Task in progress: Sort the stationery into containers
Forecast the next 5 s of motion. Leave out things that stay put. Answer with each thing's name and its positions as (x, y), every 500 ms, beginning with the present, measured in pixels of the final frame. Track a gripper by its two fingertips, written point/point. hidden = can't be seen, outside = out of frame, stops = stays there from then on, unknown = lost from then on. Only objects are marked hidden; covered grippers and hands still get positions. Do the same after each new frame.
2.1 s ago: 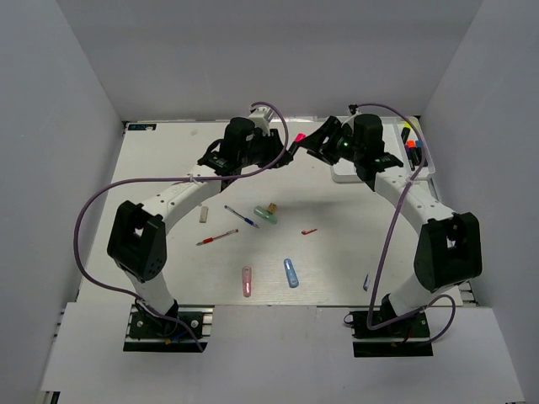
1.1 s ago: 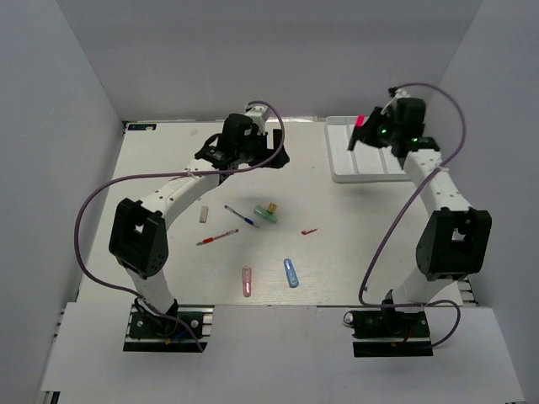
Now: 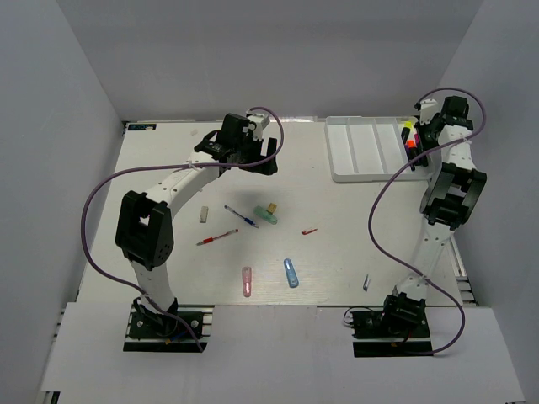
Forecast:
pink-capped black highlighter: (420, 149) (418, 161) stops
red pen cap: (309, 231) (309, 231) (309, 231) (309, 231) (309, 231) (309, 231) hidden (309, 231) (309, 231) (284, 203) (268, 197)
robot's left gripper: (254, 164)/(276, 169) (243, 178)/(262, 186) (223, 177)/(239, 190) (227, 189)/(243, 200) (234, 186)/(248, 194) (232, 184)/(246, 189) (230, 184)/(244, 189) (231, 186)/(244, 191) (227, 187)/(240, 188) (229, 188)/(237, 186) (243, 193)/(249, 191)
robot's right gripper: (422, 150)/(424, 149) (416, 158)/(425, 156) (413, 128)/(422, 124) (333, 236)/(333, 231) (309, 231)/(308, 227) (307, 235)/(305, 231) (309, 235)/(305, 227) (312, 233)/(309, 227) (310, 231)/(310, 231) (285, 202)/(285, 202) (262, 199)/(262, 199)

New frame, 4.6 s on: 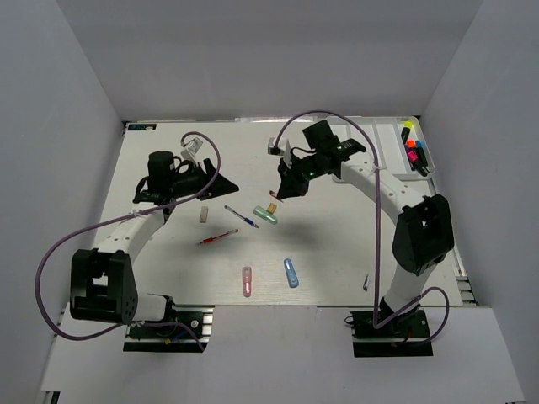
red pen cap: (276, 196) (264, 198) (258, 200) (257, 201) (256, 203) (249, 203) (217, 189) (183, 174) stops
red pen: (217, 237) (217, 237) (217, 237) (217, 237) (217, 237) (217, 237) (217, 237) (217, 237) (217, 237) (221, 240) (246, 236)
robot's left gripper: (231, 190)/(238, 188) (246, 193)/(251, 192) (253, 199)/(256, 198) (254, 197)/(257, 197) (254, 199)/(256, 198) (254, 200)/(254, 200) (218, 186)/(219, 186) (176, 173)/(176, 172) stops
robot's right gripper: (277, 197)/(277, 197) (261, 200)/(261, 200) (257, 197)/(257, 197) (258, 201)/(258, 201) (257, 202)/(257, 202) (256, 204)/(256, 203) (276, 175)/(277, 170) (236, 237)/(235, 235) (231, 232)/(230, 228) (230, 233)/(230, 232) (245, 231)/(245, 231)

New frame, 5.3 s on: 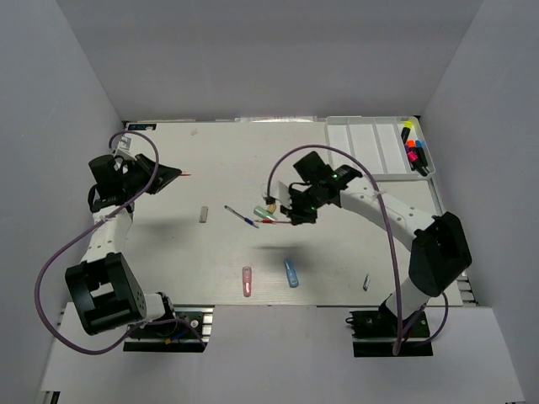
red pen cap: (183, 174) (192, 173) (195, 175) (197, 175) (205, 180) (228, 198) (234, 203) (237, 205) (240, 208) stops
red pen: (278, 222) (304, 236) (303, 233) (305, 232) (293, 225) (266, 209) (264, 211) (264, 216) (264, 221) (267, 226) (269, 227)
robot's left gripper: (179, 172)/(180, 171) (188, 171)/(189, 170) (192, 172)/(193, 172) (194, 173)/(195, 172) (203, 177)/(204, 177) (227, 195)/(227, 195) (232, 199)/(232, 199) (237, 204)/(237, 204) stops
robot's right gripper: (293, 223)/(293, 223) (318, 238)/(318, 238) (317, 235)/(318, 234) (317, 235)/(317, 233) (304, 229)/(304, 229) (276, 215)/(276, 215) (282, 227)/(282, 227) (277, 230)/(277, 230) (277, 230)/(277, 230) (280, 233)/(280, 233) (282, 234)/(282, 234)

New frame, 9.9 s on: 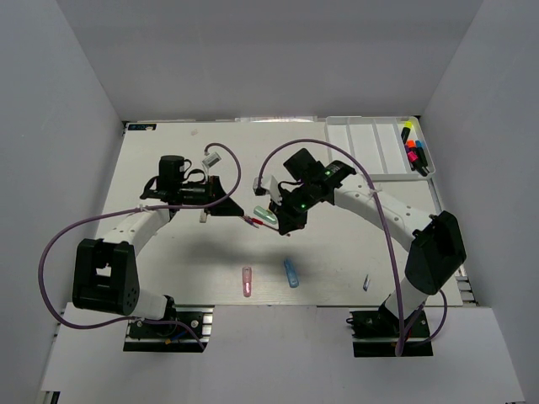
red pen cap: (245, 216) (246, 214) (249, 216) (251, 219) (252, 222) stops
red pen: (267, 225) (266, 223) (269, 226) (272, 228) (272, 232) (273, 237) stops
robot's left gripper: (244, 212)/(244, 213) (246, 211)/(246, 211) (250, 215)/(250, 215) (251, 218)/(251, 218) (255, 224)/(255, 224) stops
robot's right gripper: (280, 231)/(280, 231) (277, 231)/(277, 231) (281, 234)/(281, 234) (283, 236)/(283, 236) (274, 229)/(274, 225) (280, 241)/(281, 233) (280, 246)/(282, 239) (282, 254)/(283, 247) (284, 255)/(285, 252) (285, 254)/(285, 253) (282, 257)/(283, 256)

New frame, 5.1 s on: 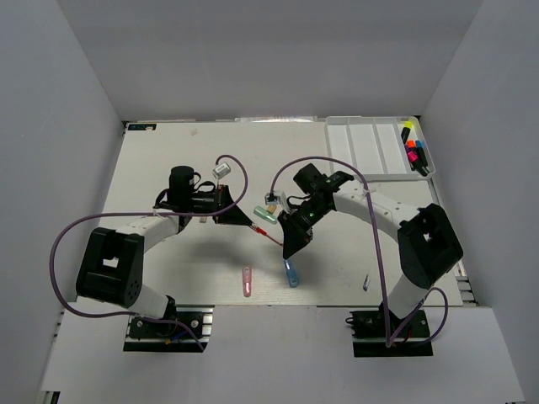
red pen cap: (253, 226) (252, 224) (253, 222) (253, 220) (253, 219) (254, 218) (254, 216) stops
red pen: (272, 238) (271, 237) (271, 235) (271, 233) (271, 232) (271, 231) stops
robot's left gripper: (252, 223)/(253, 223) (252, 221)/(252, 221) (252, 219)/(253, 219) (253, 217)/(253, 217) (253, 216)/(253, 216) (254, 215)/(254, 215) (254, 213)/(254, 214) (255, 209)/(255, 209) (258, 211)/(258, 211) (255, 206)/(255, 206) (254, 202)/(254, 202)
robot's right gripper: (282, 257)/(282, 256) (281, 255)/(282, 254) (281, 253)/(281, 252) (280, 252)/(281, 251) (280, 250)/(281, 250) (280, 250)/(281, 249) (279, 249)/(280, 249) (278, 245)/(279, 245) (284, 247)/(284, 246) (281, 243)/(282, 239) (288, 251)/(290, 237)

